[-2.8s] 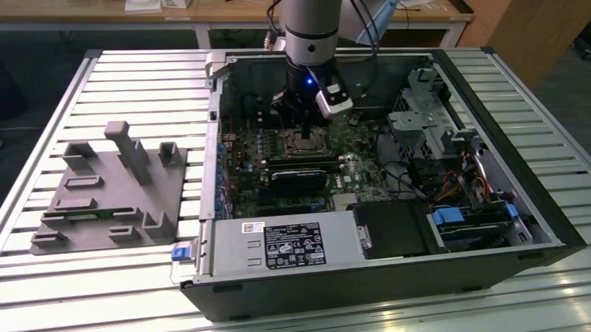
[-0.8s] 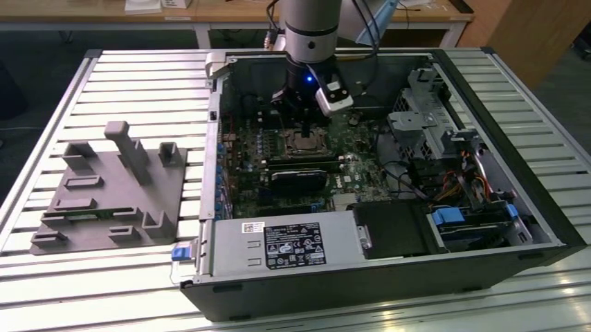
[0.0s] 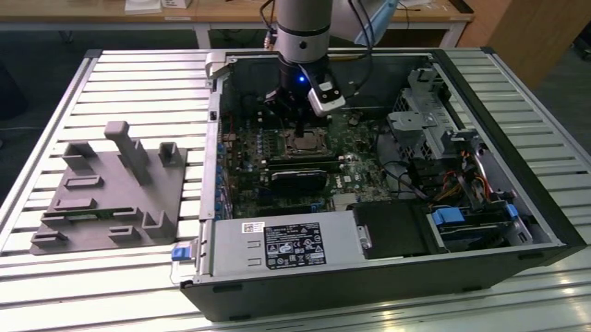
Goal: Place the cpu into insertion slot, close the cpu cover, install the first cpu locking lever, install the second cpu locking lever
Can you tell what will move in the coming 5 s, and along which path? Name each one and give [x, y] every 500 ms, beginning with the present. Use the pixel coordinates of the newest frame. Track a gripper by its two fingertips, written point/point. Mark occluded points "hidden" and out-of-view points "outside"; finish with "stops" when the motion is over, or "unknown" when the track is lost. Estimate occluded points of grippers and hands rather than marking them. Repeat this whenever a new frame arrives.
gripper: [300, 139]/[299, 139] [300, 137]/[299, 137] [300, 134]/[300, 134] [300, 130]/[300, 130] [300, 129]/[300, 129] [295, 129]/[295, 129] [288, 129]/[288, 129] [281, 129]/[281, 129] [277, 125]/[277, 125] [274, 120]/[274, 120] [271, 115]/[271, 115]

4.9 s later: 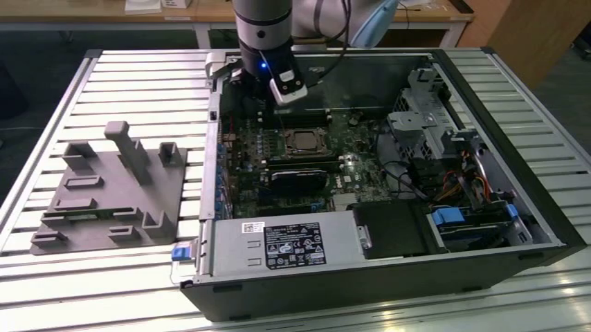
metal cpu locking lever: [280, 119] [280, 118] [282, 118] [285, 117] [289, 118] [298, 121] stops
gripper: [272, 116]/[271, 116] [271, 114]/[271, 114] [274, 114]/[274, 114] [280, 114]/[280, 113] [286, 113]/[286, 113] [293, 113]/[293, 113] [299, 113]/[298, 113] [299, 113]/[298, 113] [300, 113]/[300, 113] stops

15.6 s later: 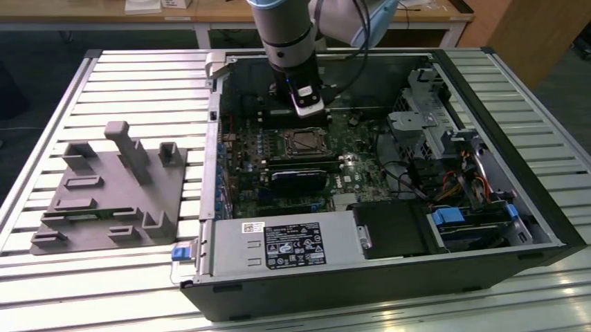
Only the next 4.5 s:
gripper: [307, 124]/[307, 124] [307, 122]/[307, 122] [307, 122]/[307, 122] [308, 124]/[308, 124] [310, 129]/[309, 129] [310, 132]/[310, 132] [308, 135]/[308, 135] stops

